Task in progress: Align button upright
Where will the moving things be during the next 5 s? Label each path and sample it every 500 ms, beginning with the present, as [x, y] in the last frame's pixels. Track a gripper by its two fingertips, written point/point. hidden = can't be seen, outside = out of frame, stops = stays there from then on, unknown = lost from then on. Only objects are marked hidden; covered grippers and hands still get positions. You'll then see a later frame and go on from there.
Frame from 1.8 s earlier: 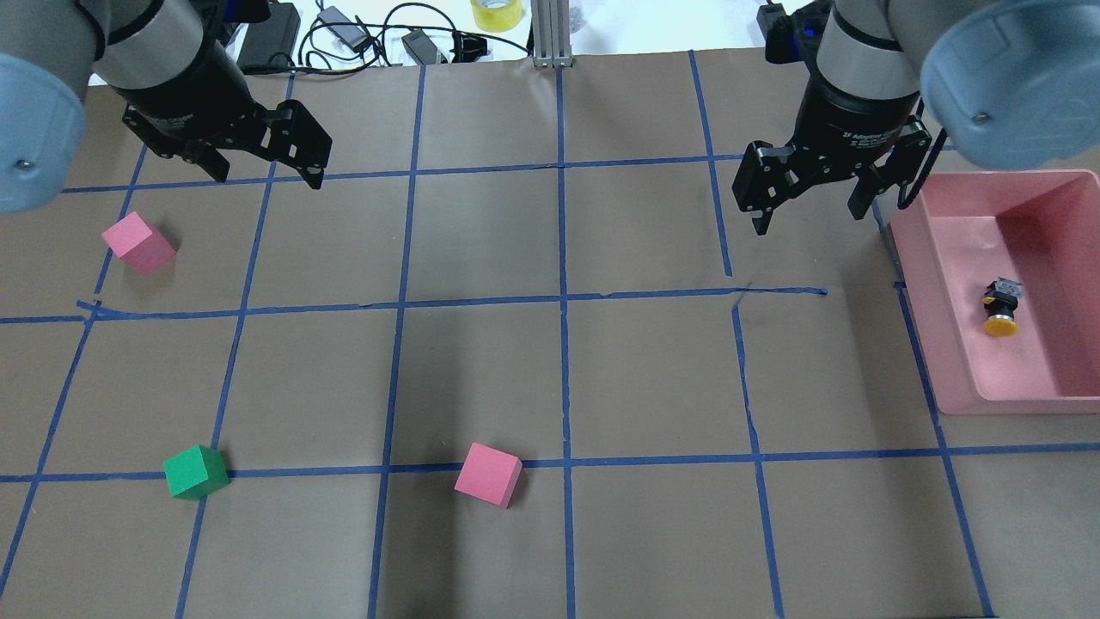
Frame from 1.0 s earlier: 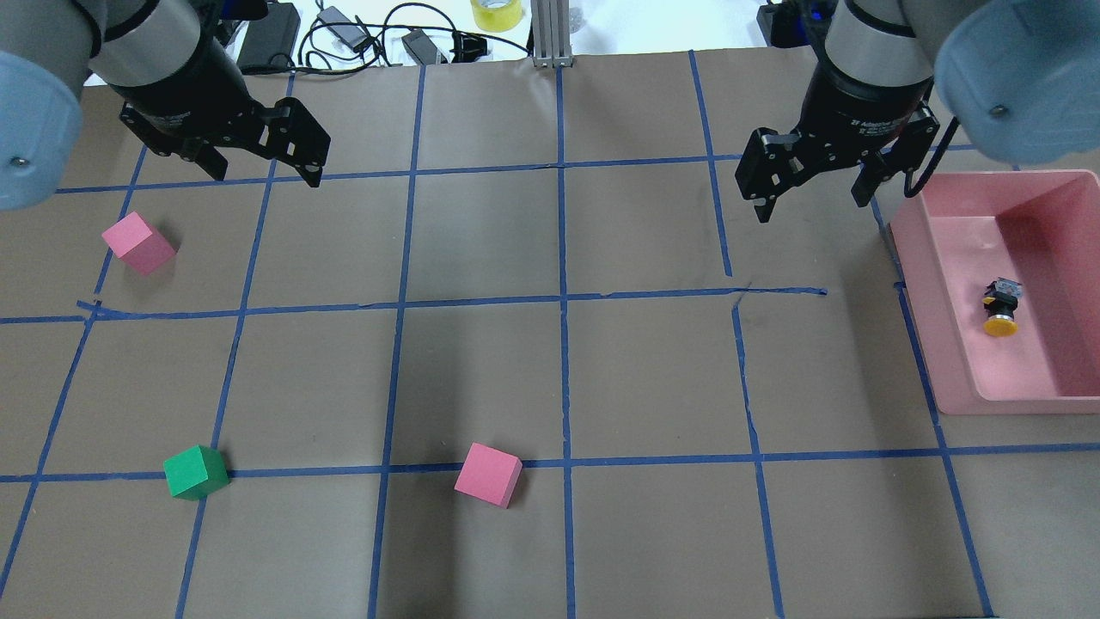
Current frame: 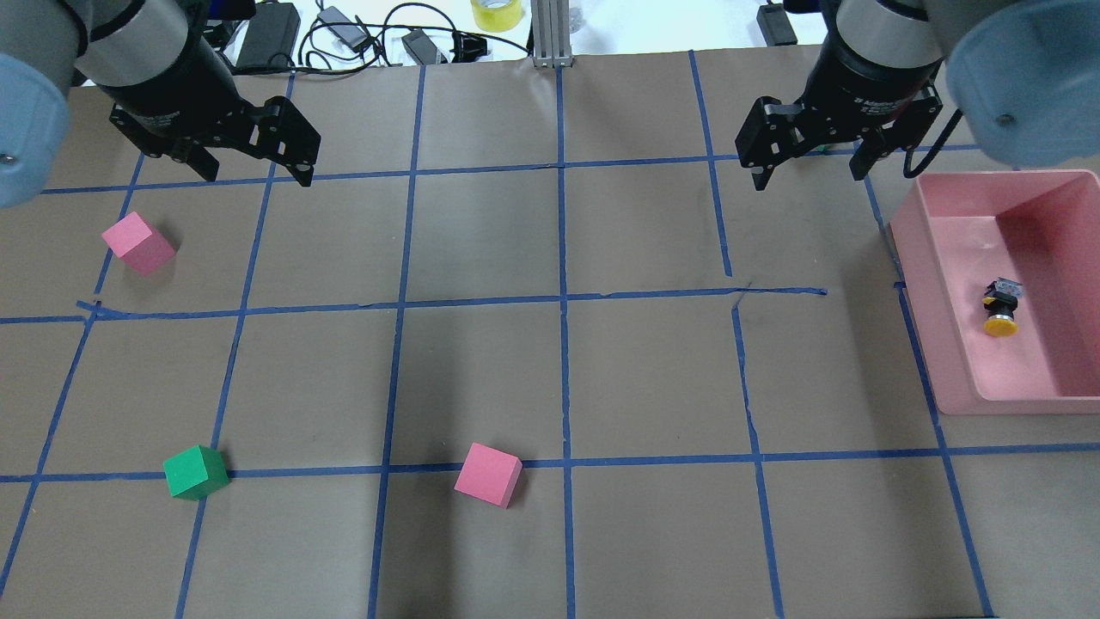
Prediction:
yellow-capped black push button: [1002, 306] [1002, 306] [1002, 306] [1002, 306] [1002, 306] [1002, 306] [1004, 304] [1016, 294] [1030, 261] [950, 207] [799, 186]
robot's right gripper: [763, 182]/[853, 173] [904, 170]/[995, 171] [1026, 188]/outside [992, 246]/[1067, 255] [966, 284]/[1037, 293] [971, 297]/[1039, 302] [972, 305]/[1034, 309] [989, 308]/[1021, 310] [1014, 269]/[1049, 271] [952, 200]/[988, 201] [757, 188]/[789, 189]

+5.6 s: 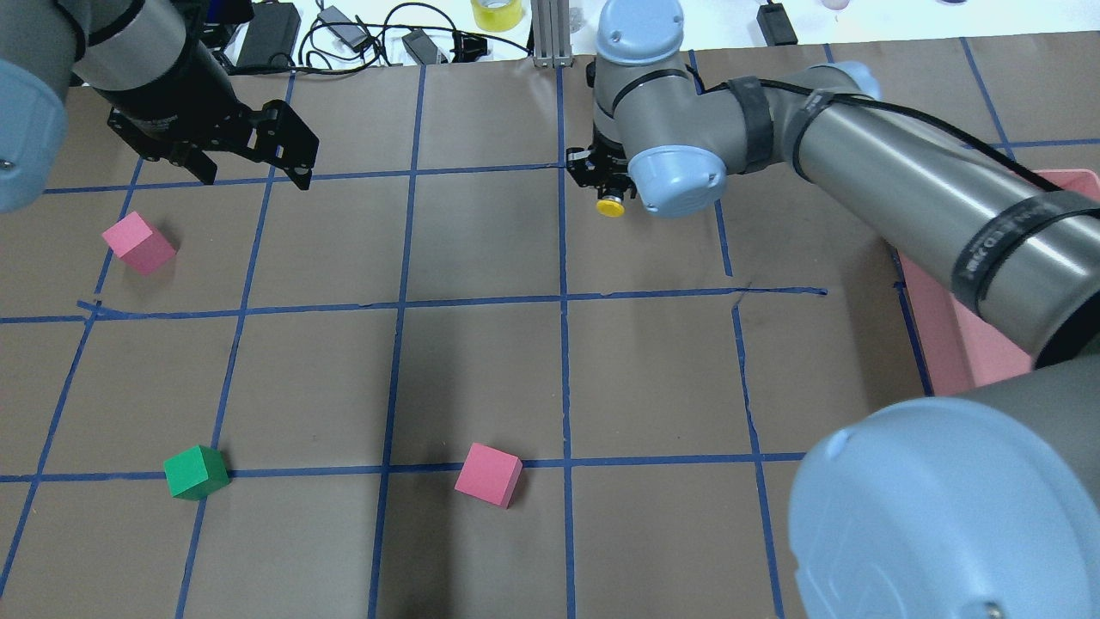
yellow-capped black push button: [610, 189] [568, 211] [548, 225] [542, 233] [538, 239] [538, 239] [538, 239] [538, 239] [538, 239] hidden hidden
robot's left gripper: [216, 178]/[303, 182] [215, 179]/[303, 182] [208, 172]/[298, 176] [209, 148]/[300, 150] [230, 169]/[317, 169] [294, 193]/[375, 191] [370, 228]/[444, 224] [427, 254]/[495, 250] [472, 249]/[534, 242] [506, 245]/[562, 235] [515, 246]/[567, 239]
robot's right gripper: [601, 194]/[630, 193] [547, 219]/[574, 213] [539, 233]/[564, 223] [530, 241]/[553, 230] [520, 244]/[560, 225] [536, 206]/[591, 186] [611, 155]/[675, 145] [665, 130]/[736, 127] [682, 140]/[755, 141] [728, 147]/[803, 152] [759, 193]/[846, 201]

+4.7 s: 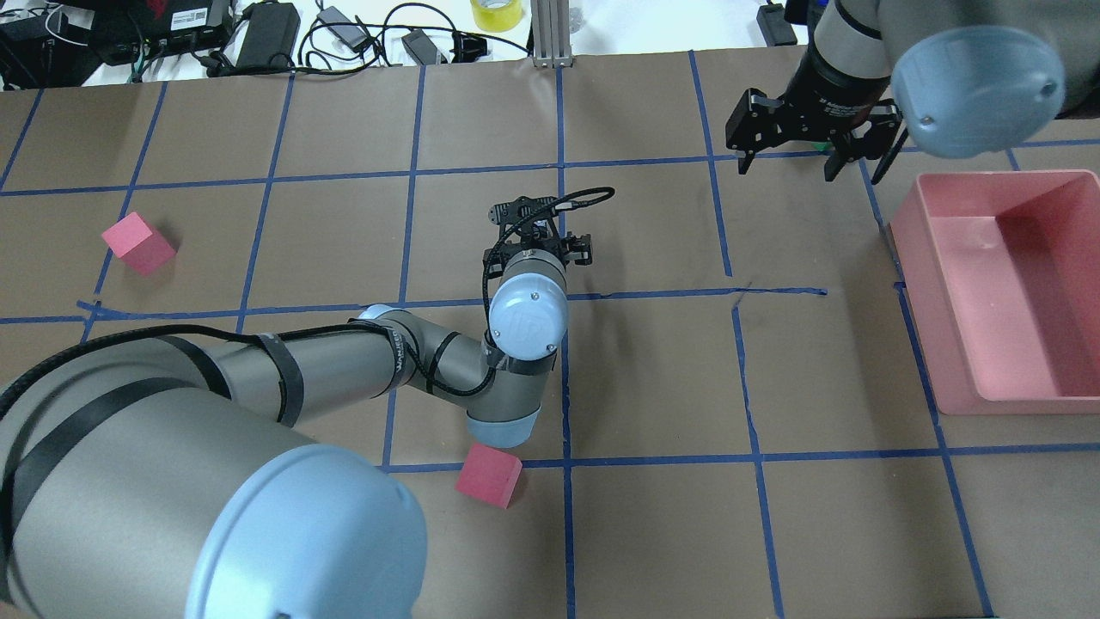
yellow-capped black push button: hidden hidden hidden hidden hidden [559, 239] [564, 265] [565, 278] stops
robot's left gripper: [512, 243]/[567, 235] [517, 247]/[566, 241] [527, 248]/[554, 245] [533, 220]/[558, 218] [534, 206]/[562, 202] [558, 259]/[584, 246] [559, 272]/[580, 253] [559, 288]/[579, 269] [560, 288]/[582, 267] [533, 259]/[579, 214] [493, 210]/[549, 156]
robot's right gripper: [745, 168]/[825, 175] [761, 203]/[851, 210] [788, 233]/[886, 236] [795, 239]/[894, 238] [793, 239]/[892, 237] [792, 240]/[890, 238] stops

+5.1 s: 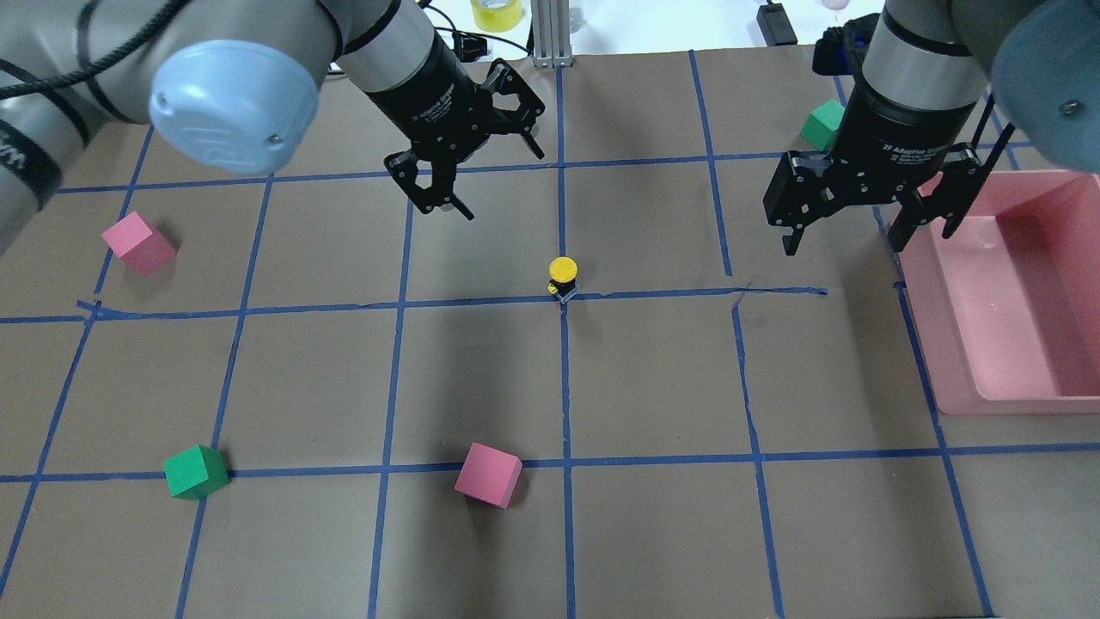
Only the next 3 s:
robot's left gripper: [472, 212]/[534, 157] [350, 207]/[433, 186] [261, 174]/[346, 167] [231, 163]/[319, 164] [261, 153]/[346, 152] [269, 151]/[355, 149] [257, 168]/[345, 167]

